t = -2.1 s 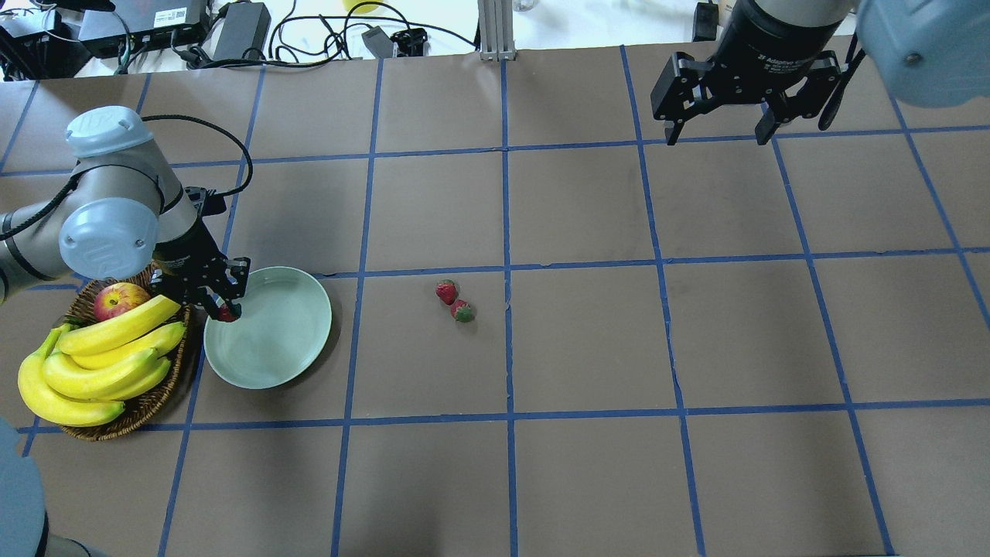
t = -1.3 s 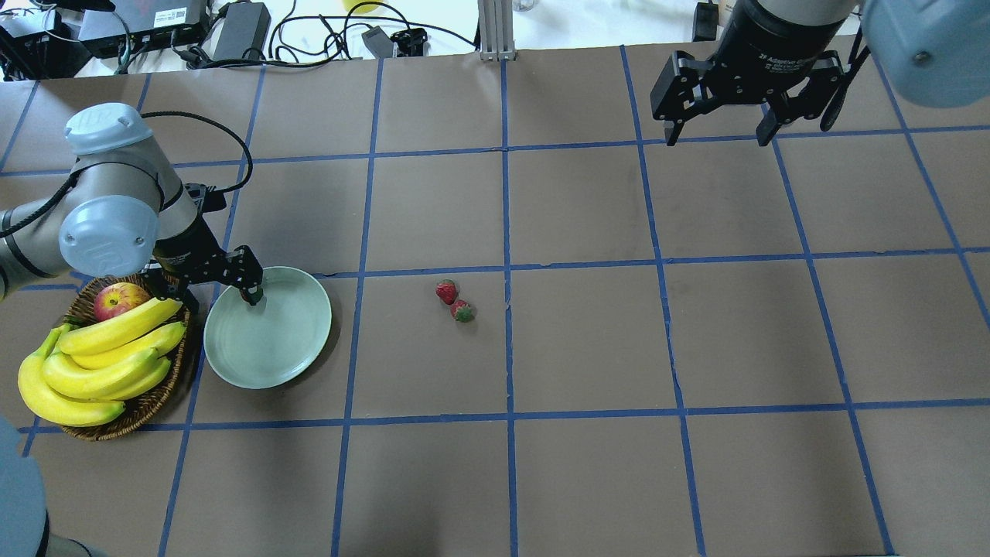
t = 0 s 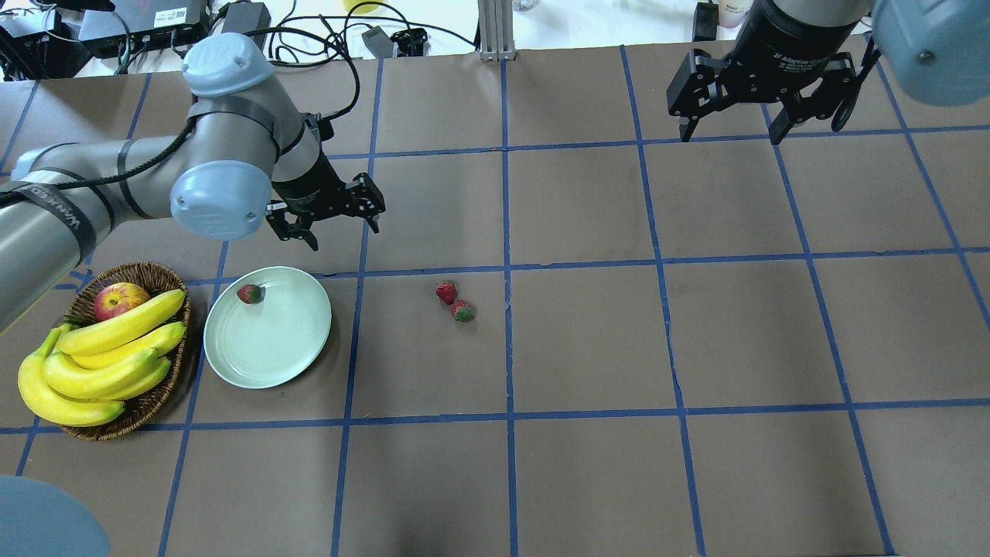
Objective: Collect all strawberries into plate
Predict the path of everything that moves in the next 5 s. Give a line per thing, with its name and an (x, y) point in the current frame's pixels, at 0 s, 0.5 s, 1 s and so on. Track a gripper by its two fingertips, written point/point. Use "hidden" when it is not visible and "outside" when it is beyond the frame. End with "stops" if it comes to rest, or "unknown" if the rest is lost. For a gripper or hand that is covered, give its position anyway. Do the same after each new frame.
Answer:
red strawberry: (447, 292) (447, 292) (447, 292) (447, 292) (443, 285) (421, 282) (351, 293) (282, 305) (231, 325) stops
robot's left gripper: (323, 245)/(378, 228) (389, 251)/(441, 236) (414, 273)/(463, 261) (423, 291)/(465, 282) (435, 288)/(454, 284) (365, 246)/(385, 242) (264, 272)/(286, 270) (255, 308)/(277, 307) (229, 291)/(285, 287) (289, 262)/(348, 253) (380, 270)/(436, 254)
robot's right gripper: (687, 136)/(769, 139) (689, 142)/(771, 145) (691, 145)/(773, 147) (692, 146)/(773, 148) (691, 151)/(772, 153) (689, 159)/(769, 162) (689, 157)/(770, 159) (693, 144)/(775, 146) stops

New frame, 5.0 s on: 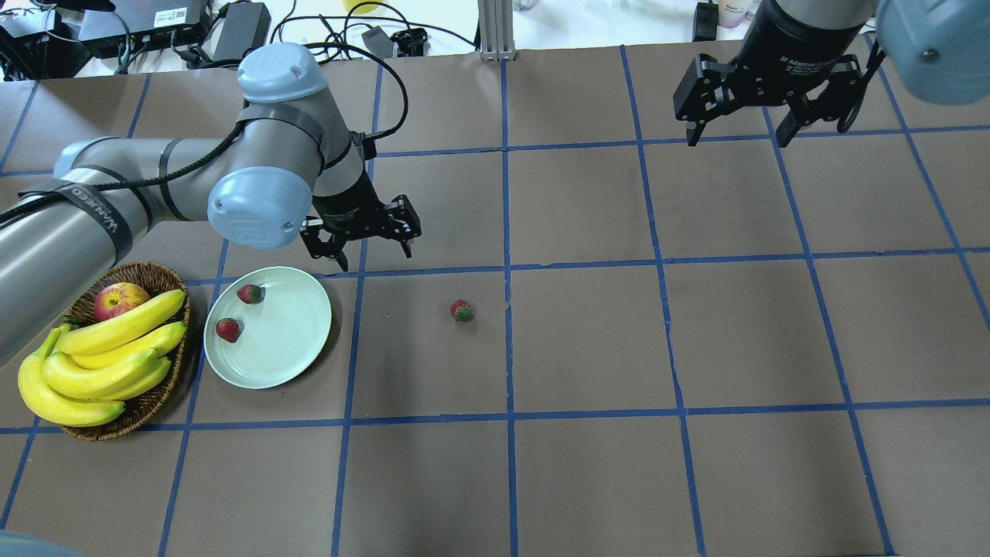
red strawberry: (461, 311) (461, 311) (461, 311) (461, 311) (444, 280) (340, 257) (265, 281) (269, 307) (274, 346) (275, 365) (275, 367)
robot's left gripper: (382, 271)/(438, 255) (422, 297)/(476, 282) (433, 312)/(483, 296) (459, 314)/(477, 308) (443, 288)/(462, 282) (328, 248)/(349, 245) (254, 286)/(276, 284) (246, 301)/(269, 299) (216, 277)/(277, 271) (181, 195)/(250, 189) (212, 147)/(288, 142)

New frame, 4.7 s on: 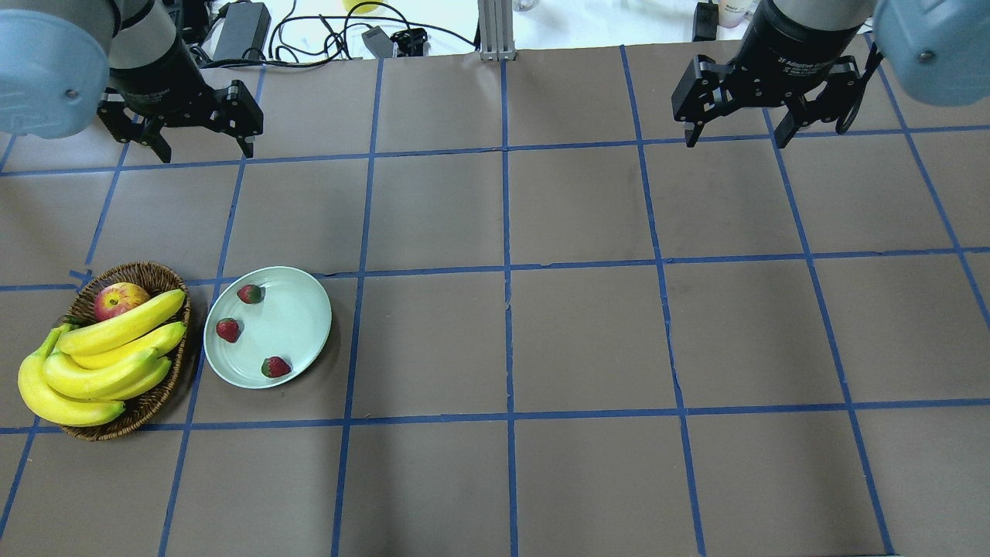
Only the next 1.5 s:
robot's left gripper: (172, 159)/(247, 154) (234, 156)/(310, 151) (227, 176)/(305, 171) (210, 185)/(287, 181)

